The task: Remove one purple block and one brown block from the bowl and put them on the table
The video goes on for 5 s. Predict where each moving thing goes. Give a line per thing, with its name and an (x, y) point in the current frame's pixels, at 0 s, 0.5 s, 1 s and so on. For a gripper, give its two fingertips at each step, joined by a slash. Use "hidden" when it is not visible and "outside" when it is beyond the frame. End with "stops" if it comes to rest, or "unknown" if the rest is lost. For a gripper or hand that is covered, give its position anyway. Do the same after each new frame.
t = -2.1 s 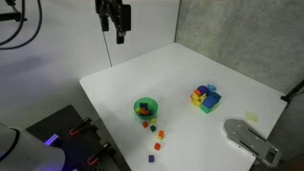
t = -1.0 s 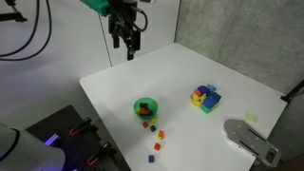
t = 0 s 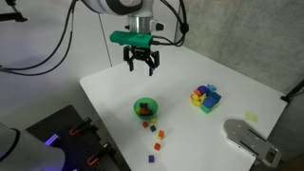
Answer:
gripper: (150, 76)/(132, 71) (152, 80)/(134, 76) (152, 88)/(135, 84) (149, 95)/(134, 90) (148, 97)/(133, 92) (149, 102)/(135, 98) (150, 106)/(137, 101) (151, 108)/(138, 105) (150, 108)/(137, 106) stops

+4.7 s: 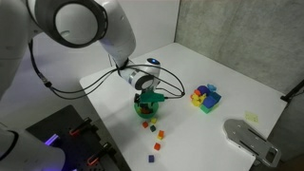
purple block: (142, 105) (142, 105) (143, 104) (146, 105) (151, 114) (148, 126) (145, 131) (144, 133) (142, 133) stops
brown block: (146, 105) (146, 106) (147, 104) (150, 105) (156, 114) (152, 127) (150, 133) (149, 134) stops
gripper: (151, 106)/(138, 106) (147, 107)/(140, 108) (148, 106)/(141, 106) (150, 105)/(142, 106) (158, 117)/(149, 116) (154, 130)/(145, 128) (151, 135)/(142, 133) (150, 138)/(141, 136) (153, 137)/(139, 134) (154, 127)/(139, 124) (154, 114)/(139, 108)

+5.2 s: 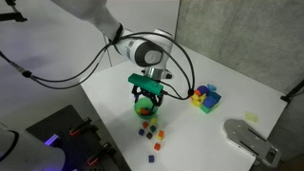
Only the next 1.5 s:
gripper: (151, 111)/(136, 103) (144, 99)/(130, 89) (136, 84)/(123, 74) (128, 71)/(114, 60)

